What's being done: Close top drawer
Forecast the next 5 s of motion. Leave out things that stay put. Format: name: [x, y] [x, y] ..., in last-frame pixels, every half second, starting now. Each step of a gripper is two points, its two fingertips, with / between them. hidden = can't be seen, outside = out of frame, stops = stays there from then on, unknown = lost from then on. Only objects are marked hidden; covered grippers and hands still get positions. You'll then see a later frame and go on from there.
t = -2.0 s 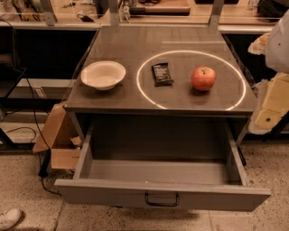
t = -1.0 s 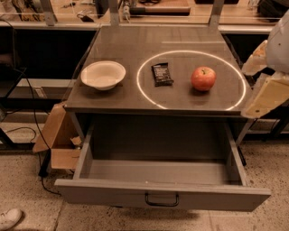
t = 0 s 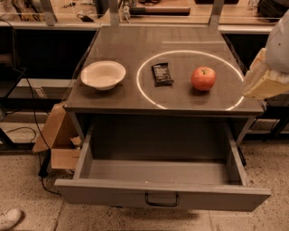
gray drawer with black handle: [162, 163] [162, 163] [162, 163] [162, 163] [162, 163] [162, 163] [162, 163] [162, 162] [162, 159] [162, 156] [161, 156]
robot gripper with yellow fingers: [244, 84]/[245, 95] [246, 98]/[247, 108] [245, 124]/[245, 132] [243, 155]/[243, 163] [242, 186]/[241, 193] [230, 203]/[228, 210] [212, 212]/[210, 220] [208, 210]/[206, 218] [196, 200]/[194, 207] [188, 193]/[186, 199] [189, 193]/[186, 199]

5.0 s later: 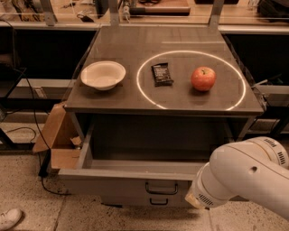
gray drawer with black handle: [161, 156] [161, 156] [161, 156] [161, 148] [161, 145] [161, 144] [161, 144] [161, 144] [161, 144] [161, 141] [161, 138]
robot gripper with yellow fingers: [189, 193]/[186, 199] [189, 193]/[186, 199] [189, 193]/[186, 199] [194, 186]/[183, 219] [194, 185]/[182, 220] [192, 187]/[182, 213] [189, 193]/[185, 201] [186, 185]/[183, 190] [181, 177]/[178, 182] [174, 171]/[171, 176] [170, 167]/[168, 172]

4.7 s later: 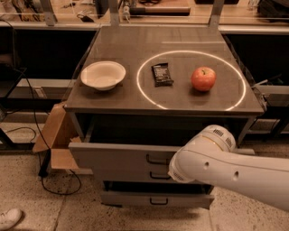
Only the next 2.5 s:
gray drawer with black handle: [161, 140] [161, 137] [162, 134] stops
robot gripper with yellow fingers: [172, 169]/[169, 174] [170, 165]/[167, 170] [168, 161]/[165, 166] [167, 159]/[164, 164] [167, 159]/[164, 164] [170, 153]/[161, 175]

